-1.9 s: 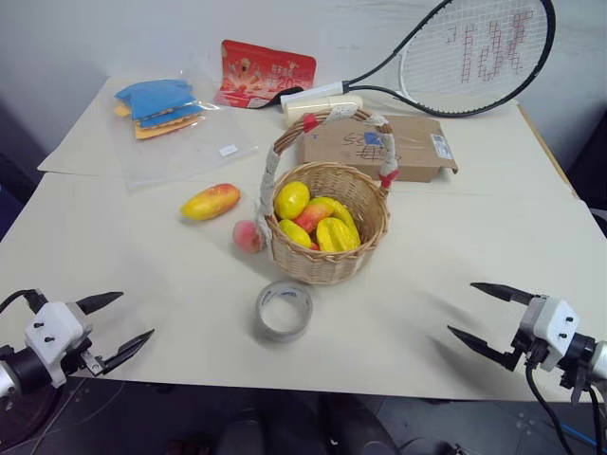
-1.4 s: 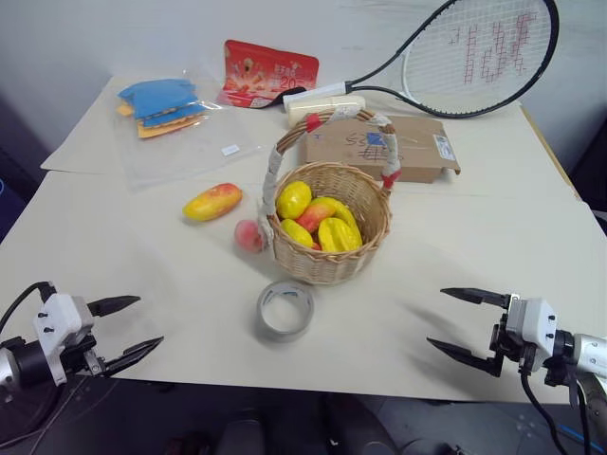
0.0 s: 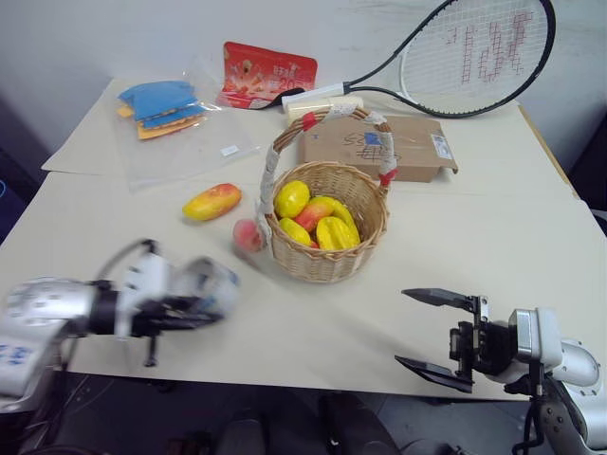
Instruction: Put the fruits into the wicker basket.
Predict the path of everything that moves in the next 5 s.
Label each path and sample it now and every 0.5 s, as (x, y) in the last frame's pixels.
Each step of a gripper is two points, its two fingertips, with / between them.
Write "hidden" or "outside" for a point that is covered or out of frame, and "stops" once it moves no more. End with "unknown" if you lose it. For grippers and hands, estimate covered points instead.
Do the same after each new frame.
roll of clear tape: (206, 289) (89, 286) (51, 279) (65, 271) (60, 272) (55, 272) (69, 266) (69, 271) (54, 273) (51, 276) (45, 278)
yellow-red mango: (211, 202) (219, 201) (225, 199) (229, 195) (216, 190) (203, 184) (266, 215) (351, 219) (370, 223) (374, 226) (377, 227)
pink peach: (249, 235) (256, 234) (262, 233) (269, 232) (267, 230) (265, 229) (273, 230) (271, 232) stops
wicker basket: (327, 209) (335, 210) (342, 210) (350, 210) (349, 208) (347, 206) (357, 207) (355, 207) (343, 207) stops
left gripper: (208, 300)/(224, 318) (98, 283)/(117, 290) (58, 229)/(84, 245) (121, 170)/(148, 200) (153, 173)/(174, 201) (185, 177)/(199, 202) (261, 206)/(268, 243) (339, 190)/(356, 231) (244, 218)/(259, 263) (201, 230)/(215, 267) (239, 221)/(250, 258)
right gripper: (401, 291)/(394, 356) (388, 253)/(371, 311) (390, 224)/(366, 278) (403, 198)/(374, 248) (410, 200)/(382, 251) (417, 203)/(390, 254) (443, 216)/(416, 261) (453, 229)/(424, 270) (433, 225)/(405, 273) (414, 230)/(388, 279) (408, 236)/(382, 285)

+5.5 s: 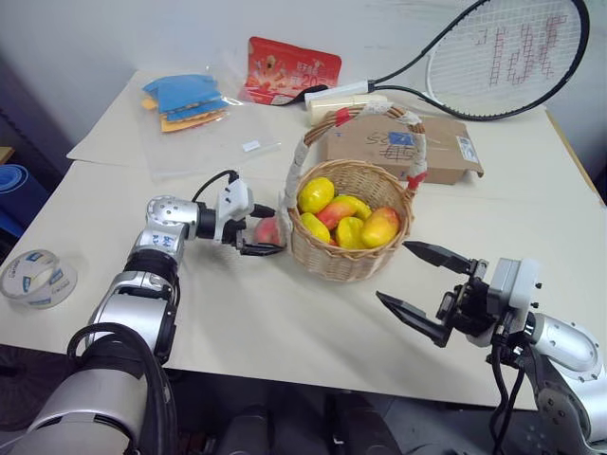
roll of clear tape: (39, 279) (53, 267) (51, 271) (54, 269) (51, 271) (48, 273) (45, 274) (52, 271) (56, 270) (48, 276) (48, 276)
yellow-red mango: (380, 227) (392, 227) (396, 214) (384, 218) (396, 231) (403, 237) (401, 236) (407, 237) (410, 236) (402, 237) (403, 238)
pink peach: (269, 232) (268, 233) (302, 237) (250, 261) (242, 255) (228, 253) (239, 252) (349, 231) (385, 218) (372, 207) (371, 207)
wicker basket: (351, 208) (361, 209) (366, 210) (366, 220) (370, 224) (371, 226) (369, 226) (375, 226) (379, 224) (370, 224) (371, 225)
left gripper: (277, 211)/(285, 248) (283, 215)/(285, 250) (320, 219)/(321, 255) (264, 246)/(267, 273) (254, 242)/(260, 275) (240, 235)/(245, 270) (251, 239)/(255, 269) (361, 213)/(365, 252) (404, 198)/(411, 246) (379, 210)/(378, 269) (264, 219)/(266, 273)
right gripper: (402, 243)/(376, 292) (418, 236)/(388, 282) (439, 230)/(410, 271) (446, 240)/(417, 278) (441, 239)/(412, 278) (436, 236)/(406, 276) (442, 237)/(412, 275) (474, 235)/(441, 272) (487, 230)/(453, 266) (460, 193)/(433, 228) (404, 180)/(396, 211)

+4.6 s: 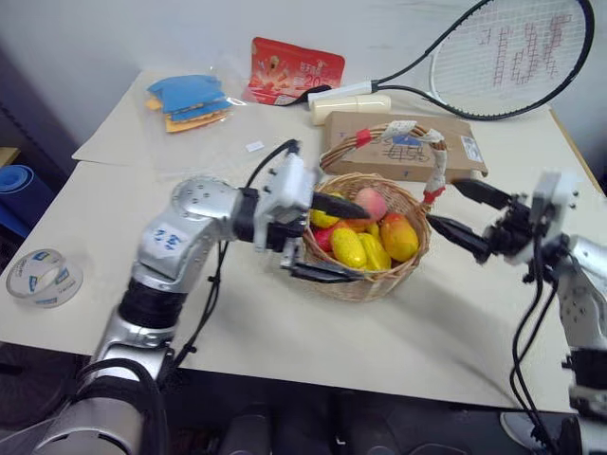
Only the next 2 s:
yellow-red mango: (399, 237) (404, 238) (440, 264) (543, 247) (533, 254)
pink peach: (370, 205) (372, 208) (426, 223) (560, 216) (559, 235)
wicker basket: (367, 225) (372, 225) (414, 233) (524, 204) (527, 219)
left gripper: (371, 215)/(366, 277) (237, 220)/(241, 272) (257, 226)/(263, 277) (292, 219)/(299, 265) (294, 223)/(301, 267)
right gripper: (451, 181)/(426, 216) (392, 179)/(389, 209) (445, 213)/(438, 219) (580, 194)/(572, 198) (580, 213)/(554, 219)

